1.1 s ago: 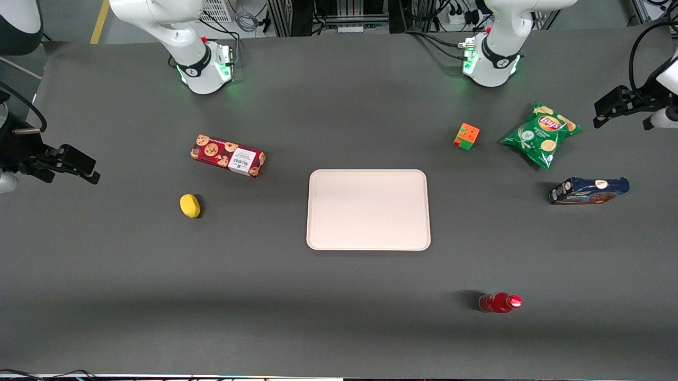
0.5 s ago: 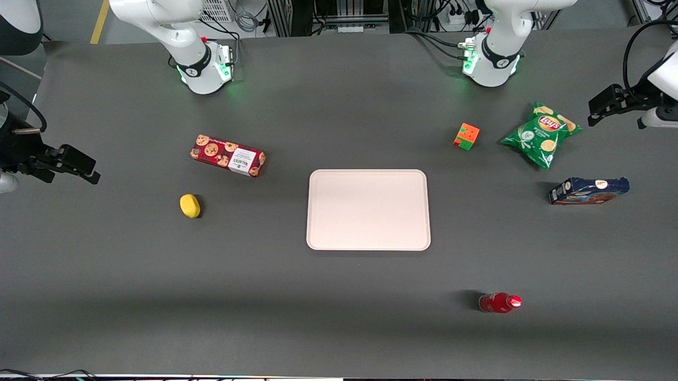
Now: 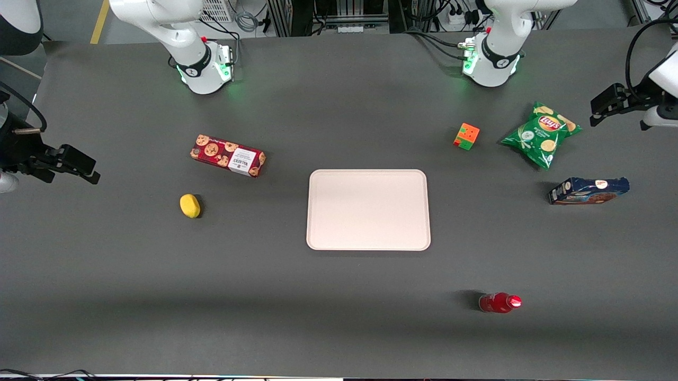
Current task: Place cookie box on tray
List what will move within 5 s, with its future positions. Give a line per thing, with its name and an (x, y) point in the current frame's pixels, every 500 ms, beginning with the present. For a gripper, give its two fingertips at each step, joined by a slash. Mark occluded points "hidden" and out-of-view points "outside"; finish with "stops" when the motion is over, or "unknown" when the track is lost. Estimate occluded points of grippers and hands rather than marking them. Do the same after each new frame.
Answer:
blue cookie box: (589, 190) (589, 190) (589, 190) (589, 190) (589, 190) (589, 190) (589, 192) (592, 194) (608, 179) (588, 130) (484, 151)
right gripper: (592, 124)/(592, 106) outside (637, 142)/(643, 127) (614, 178)/(608, 158) (592, 199)/(585, 179) (596, 198)/(591, 180) (599, 197)/(593, 182) (606, 195)/(600, 183) (628, 175)/(621, 161) (597, 116)/(593, 104) (493, 144)/(479, 141)

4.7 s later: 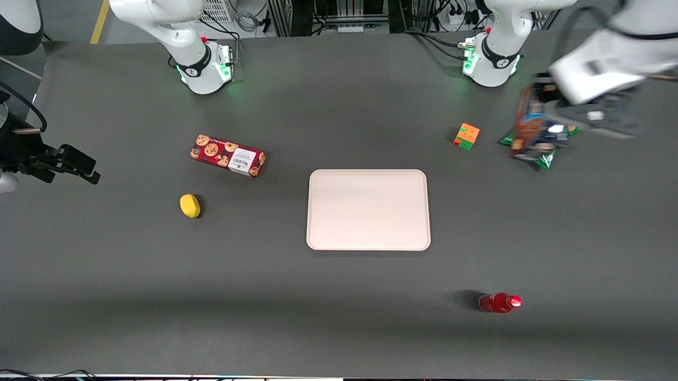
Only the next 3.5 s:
blue cookie box: (538, 123) (448, 169) (414, 202) (413, 204) (416, 204) stops
right gripper: (550, 111)/(536, 107) (456, 166)/(442, 164) (421, 202)/(408, 201) (420, 204)/(407, 203) (423, 205)/(409, 204) (428, 204)/(409, 202) (456, 193)/(432, 190) (552, 129)/(545, 114)

